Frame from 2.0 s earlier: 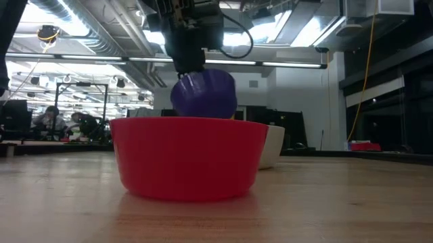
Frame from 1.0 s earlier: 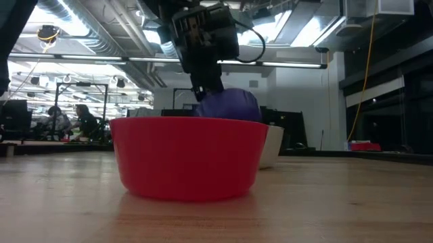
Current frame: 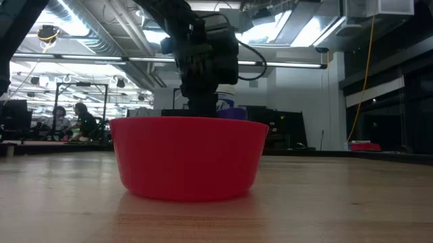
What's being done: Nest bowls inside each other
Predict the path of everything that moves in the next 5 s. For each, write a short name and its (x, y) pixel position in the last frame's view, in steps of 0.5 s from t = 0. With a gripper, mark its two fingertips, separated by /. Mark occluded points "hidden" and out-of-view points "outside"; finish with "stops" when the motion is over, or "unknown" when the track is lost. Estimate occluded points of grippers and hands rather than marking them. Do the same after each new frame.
purple bowl: (217, 126) hidden hidden hidden hidden hidden hidden hidden hidden (209, 140) (209, 140)
red bowl: (189, 158) (189, 158) (189, 158) (189, 158) (189, 158) (189, 158) (189, 158) (195, 146) (225, 85) (256, 24) (246, 43)
robot's left gripper: (211, 127)/(211, 126) (198, 128)/(198, 128) (214, 113)/(215, 107) (255, 74)/(259, 62) (211, 60)/(212, 43) (194, 80)/(193, 59) (192, 96)/(191, 73) (191, 112)/(189, 88) (188, 161)/(187, 140) (248, 61)/(248, 61) (203, 83)/(203, 83)

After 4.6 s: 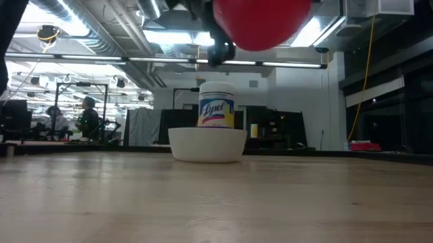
red bowl: (262, 12) (243, 51) (223, 90) (208, 123) (209, 130) (209, 134) stops
robot's left gripper: (255, 42)/(255, 41) (200, 87)/(200, 87) (201, 107)/(201, 107) (198, 123)/(198, 123) (207, 122)/(209, 120) (215, 108)/(220, 103) outside outside outside outside outside

